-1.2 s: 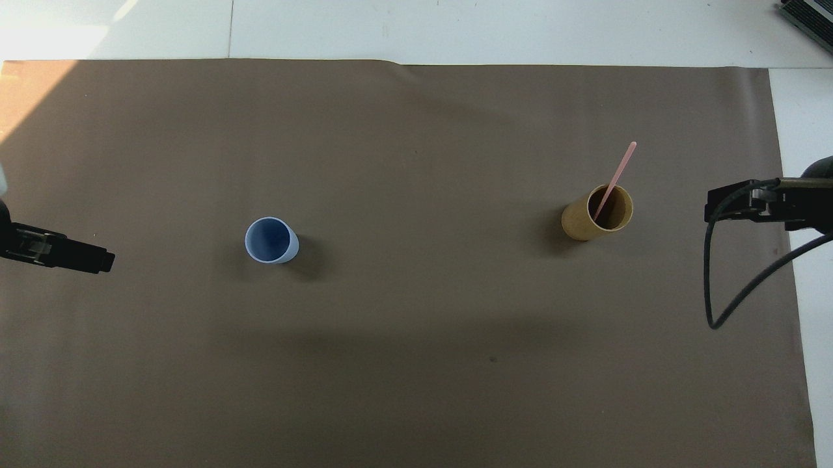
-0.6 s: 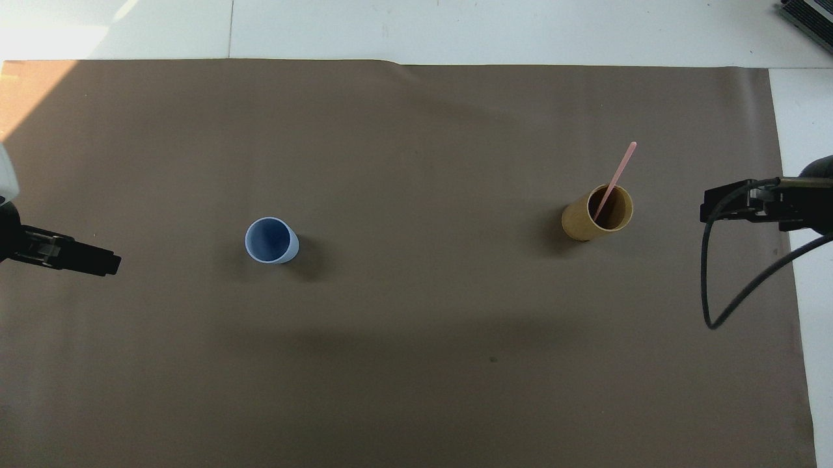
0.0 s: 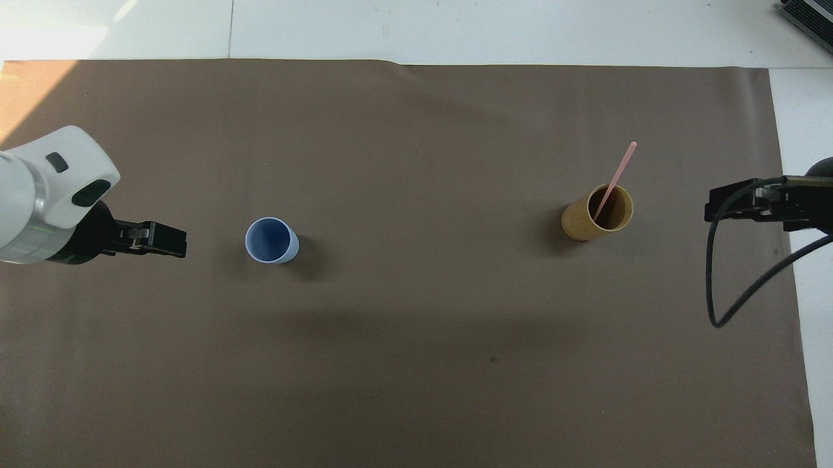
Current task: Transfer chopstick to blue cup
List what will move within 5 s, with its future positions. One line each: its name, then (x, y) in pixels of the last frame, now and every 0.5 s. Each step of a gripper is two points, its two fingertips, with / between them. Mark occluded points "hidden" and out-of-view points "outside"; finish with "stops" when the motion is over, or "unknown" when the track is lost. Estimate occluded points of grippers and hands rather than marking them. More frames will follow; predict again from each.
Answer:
blue cup: (272, 241) (272, 241) (272, 241) (279, 239) (330, 239) (396, 243) (418, 242) (426, 239) stops
pink chopstick: (612, 186) (612, 186) (612, 186) (612, 186) (612, 186) (612, 186) (612, 186) (612, 186) (612, 185) (621, 179) (571, 180)
robot's left gripper: (173, 245)/(106, 243) (243, 227)/(187, 235) (269, 240)/(224, 245) (257, 244)/(254, 244) (307, 236)/(304, 237) (382, 235)/(380, 236) (407, 243)/(403, 243) (414, 223)/(368, 228) (276, 205)/(214, 204) (134, 228)/(69, 217) (36, 231)/outside
robot's right gripper: (784, 220)/(711, 212) (784, 220)/(711, 212) (784, 220)/(711, 212) (784, 221)/(711, 212) (789, 201)/(716, 193) (730, 145)/(669, 138) (670, 145)/(617, 141) (653, 148)/(612, 145) (630, 145)/(626, 145) (675, 121)/(670, 121) (606, 135)/(599, 135)

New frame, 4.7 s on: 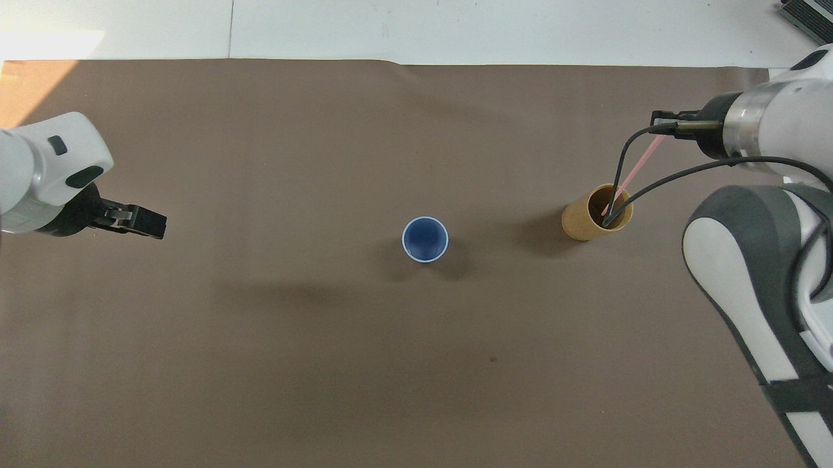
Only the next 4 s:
pink chopstick: (635, 169) (511, 190) (443, 218) (431, 228) (419, 222) stops
robot's left gripper: (91, 230)/(23, 216) (12, 230)/outside (70, 239)/outside (66, 241)/outside (72, 242)/outside stops
robot's right gripper: (667, 125)/(660, 125) (531, 142)/(525, 142) (458, 169)/(452, 170) (443, 182)/(436, 184) (457, 179)/(426, 187) (563, 184)/(504, 182) (743, 214)/(674, 200) (807, 216)/(736, 196) (815, 208)/(743, 197)

